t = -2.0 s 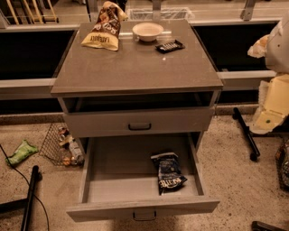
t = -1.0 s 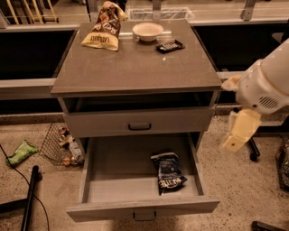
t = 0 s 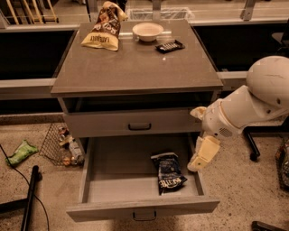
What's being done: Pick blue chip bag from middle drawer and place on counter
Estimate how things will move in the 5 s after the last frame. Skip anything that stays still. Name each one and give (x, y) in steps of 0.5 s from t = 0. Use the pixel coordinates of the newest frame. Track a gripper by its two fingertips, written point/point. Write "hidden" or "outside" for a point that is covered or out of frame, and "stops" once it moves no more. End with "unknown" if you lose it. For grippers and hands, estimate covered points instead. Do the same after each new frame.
robot gripper: (190, 113)/(189, 168) (182, 129)/(177, 178) (173, 145)/(165, 190) (172, 152)/(162, 193) (173, 153)/(160, 192) (177, 154)/(164, 191) (179, 157)/(166, 192) (180, 160)/(165, 194) (179, 164)/(167, 191) (177, 167)/(170, 186) (175, 170)/(173, 180)

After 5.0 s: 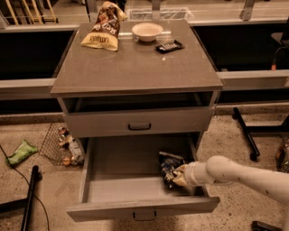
blue chip bag: (173, 169) (173, 162) (172, 163) (172, 160) (171, 156) (173, 151) (174, 133) (173, 102) (170, 88) (167, 79) (160, 63)
robot gripper: (175, 170)/(173, 180) (178, 164)/(176, 176) (177, 164)/(176, 177) (177, 162)/(176, 174) (177, 157)/(175, 170) (181, 152)/(179, 166) (184, 137)/(182, 150) (182, 105)/(180, 120) (181, 91)/(179, 106) (177, 82)/(176, 97) (169, 65)/(171, 80)

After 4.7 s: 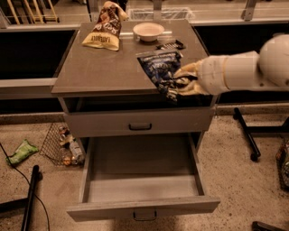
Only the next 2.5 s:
blue chip bag: (164, 74) (158, 58) (155, 48) (158, 45) (163, 52) (166, 60)
robot gripper: (174, 76)/(174, 91) (167, 60)/(169, 74) (164, 49)/(166, 64) (166, 45)/(167, 60) (173, 38)/(170, 67) (179, 32)/(173, 75)

